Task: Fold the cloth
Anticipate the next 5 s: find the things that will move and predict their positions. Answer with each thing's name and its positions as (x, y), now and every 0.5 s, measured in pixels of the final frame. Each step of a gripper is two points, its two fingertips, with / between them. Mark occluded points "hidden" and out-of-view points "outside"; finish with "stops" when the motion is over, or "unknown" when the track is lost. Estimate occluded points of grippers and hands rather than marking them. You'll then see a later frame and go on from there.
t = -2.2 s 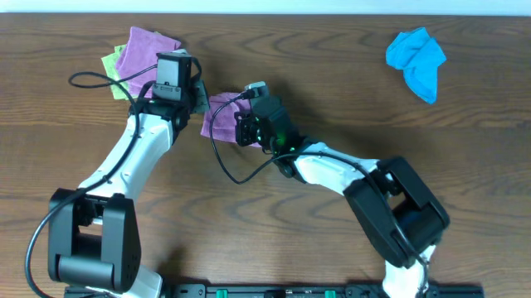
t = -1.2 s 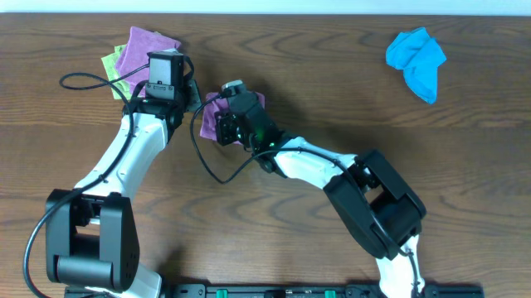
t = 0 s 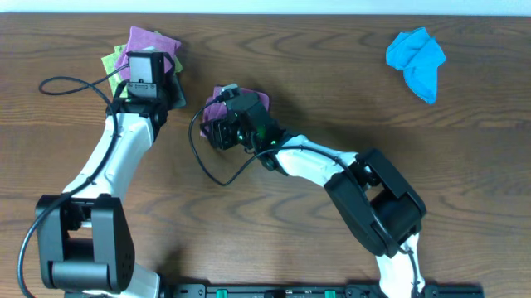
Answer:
robot's right gripper: (203, 126)/(222, 119) (214, 135)/(234, 123) (212, 137)/(230, 123) (211, 133)/(228, 119) (214, 135)/(225, 126) (210, 129)/(221, 120) (205, 138)/(215, 130) (208, 128)/(209, 127) (208, 134)/(220, 118) (213, 132)/(220, 121) (214, 123)/(214, 123)

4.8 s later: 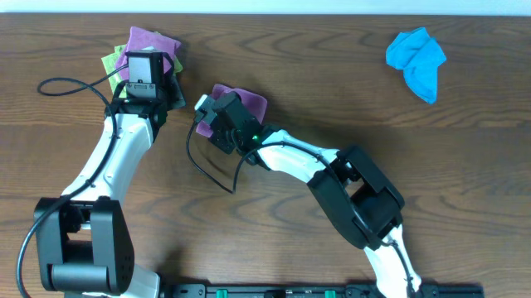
purple cloth: (232, 115) (227, 117) (222, 119) (218, 120) (218, 120) (218, 119) (217, 119) (218, 119) (219, 119) (226, 115) (225, 91)
robot's left gripper: (159, 91)/(170, 88) (159, 91)/(170, 87) (157, 90)/(168, 87) (152, 88)/(163, 84) (143, 86)/(170, 77) (142, 101)/(175, 84) (161, 115)/(190, 94) (180, 129)/(206, 108) (191, 137)/(214, 115) (210, 126)/(212, 125) (212, 76)/(212, 76)
robot's right gripper: (214, 123)/(214, 123) (211, 120)/(211, 120) (199, 121)/(199, 121) (182, 135)/(198, 112) (194, 150)/(217, 118) (249, 136)/(282, 109) (328, 165)/(370, 152) (343, 194)/(383, 184) stops

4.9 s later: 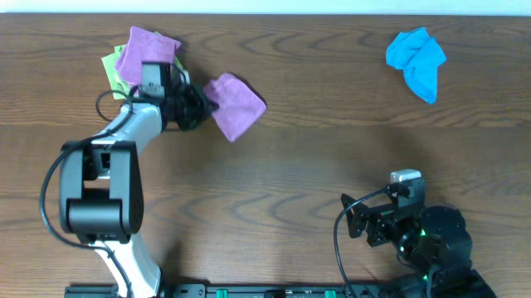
purple cloth: (233, 105) (191, 35) (147, 38) (149, 52) (148, 55) (148, 55) (146, 56) stops
robot's left gripper: (216, 101)/(216, 101) (180, 31)/(180, 31) (144, 22)/(144, 21) (134, 50)/(134, 50) (129, 62)/(132, 59) (116, 66)/(135, 49) (89, 74)/(109, 53) (118, 40)/(118, 40) (139, 46)/(139, 46) (138, 55)/(138, 55) (130, 43)/(135, 40)

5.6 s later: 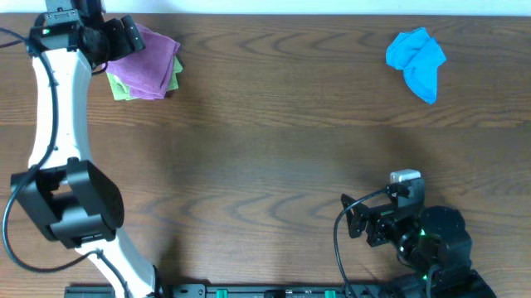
robot's left gripper: (104, 53)/(139, 38) (102, 92)/(142, 78) (111, 146)/(154, 137) (134, 184)/(175, 180) (136, 202)/(178, 202) (136, 213)/(178, 212) stops
robot's right gripper: (343, 197)/(383, 188) (343, 197)/(383, 188) (343, 197)/(383, 188) (343, 197)/(383, 188) (343, 197)/(383, 188) (343, 197)/(383, 188) (343, 197)/(383, 188) (343, 197)/(383, 188) (349, 200)/(391, 194) (363, 208)/(405, 206) (366, 210)/(408, 209)

